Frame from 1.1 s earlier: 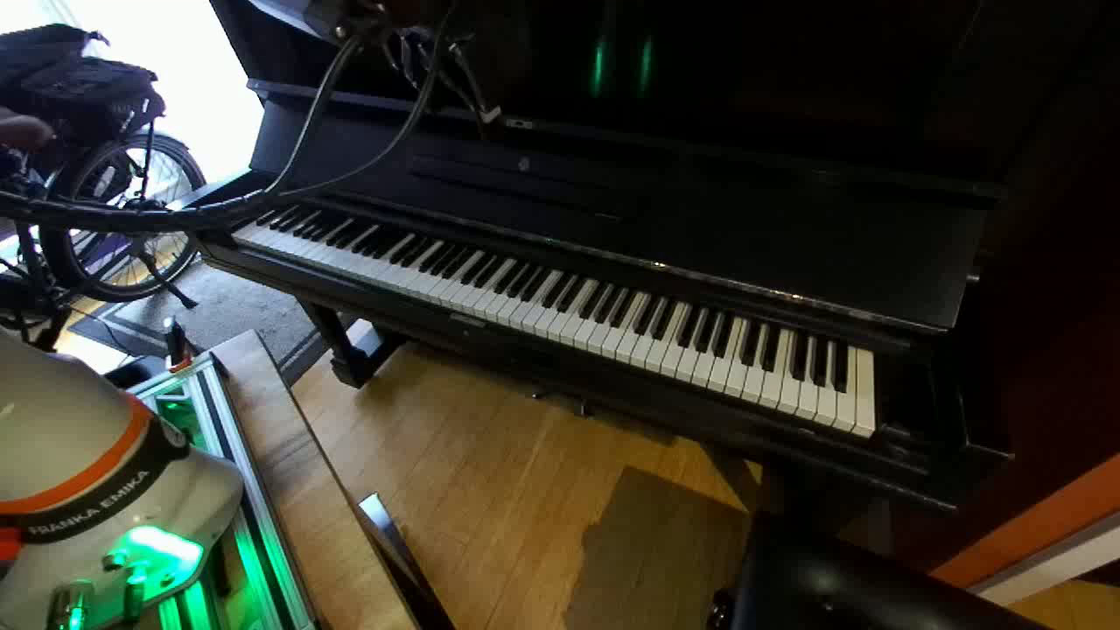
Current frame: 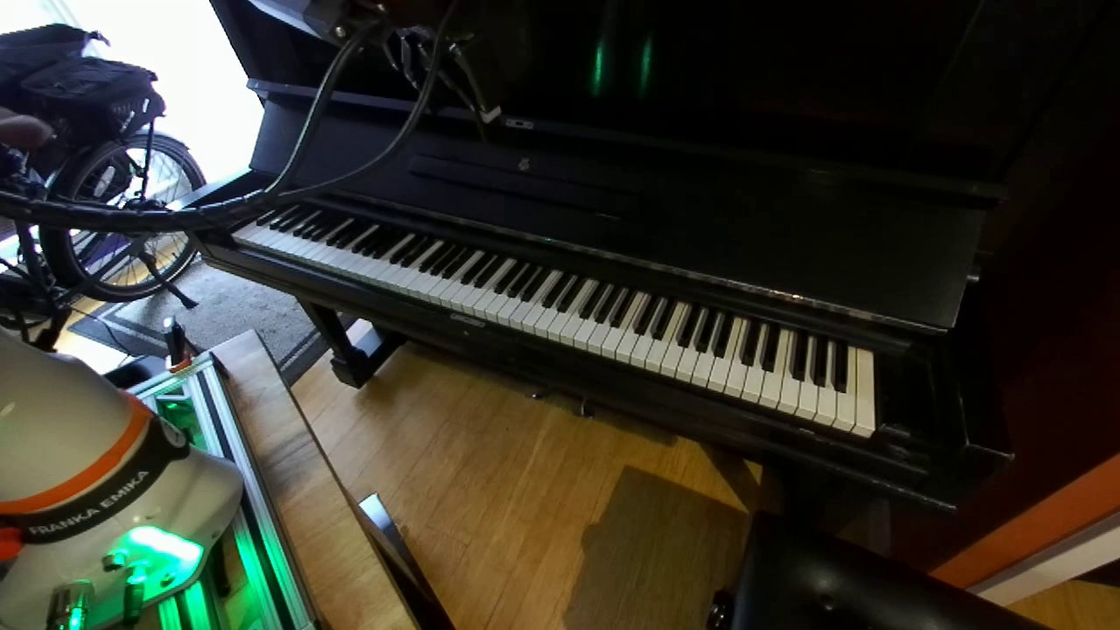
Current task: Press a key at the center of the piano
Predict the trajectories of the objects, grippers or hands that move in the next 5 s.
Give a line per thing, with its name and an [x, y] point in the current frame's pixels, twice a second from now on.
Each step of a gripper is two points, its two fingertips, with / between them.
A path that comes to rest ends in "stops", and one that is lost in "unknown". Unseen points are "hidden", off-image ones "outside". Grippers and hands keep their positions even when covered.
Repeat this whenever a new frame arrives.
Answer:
gripper: [494, 138]/[443, 114] [492, 143]/[440, 120] [468, 183]/[418, 166] [481, 222]/[437, 204] [497, 240]/[454, 224] [498, 244]/[473, 234] [503, 264]/[502, 264] [516, 276]/[516, 276] [519, 286]/[519, 286] [520, 286]/[520, 285] [525, 272]/[524, 271]

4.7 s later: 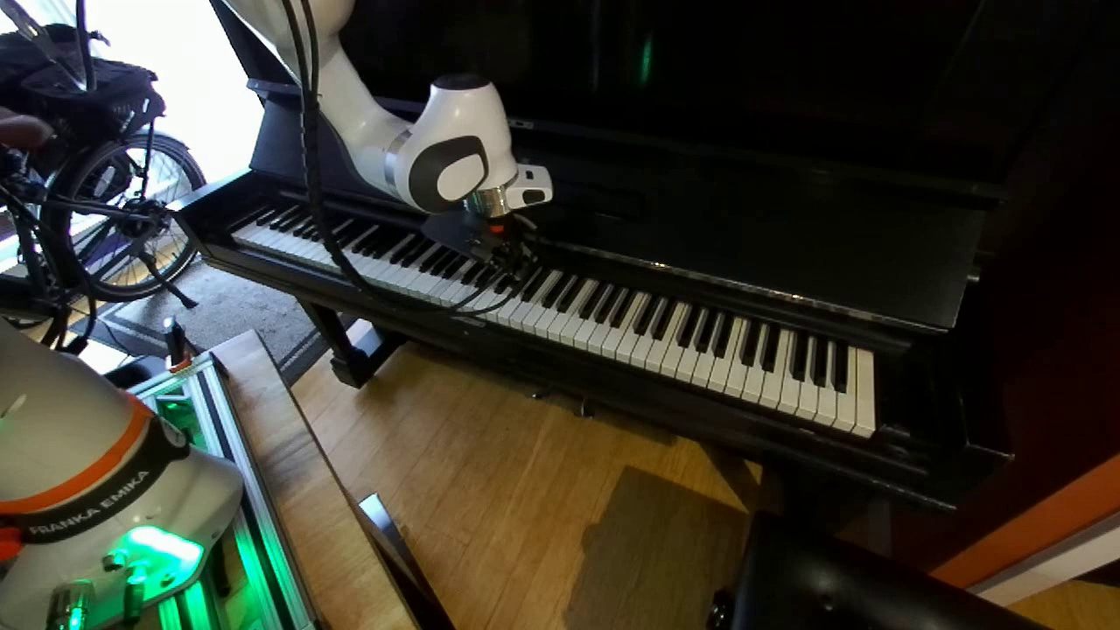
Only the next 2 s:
gripper: [520, 285]/[520, 285] [525, 261]/[525, 260] [506, 241]/[506, 241] [477, 236]/[456, 230] [476, 235]/[432, 221]

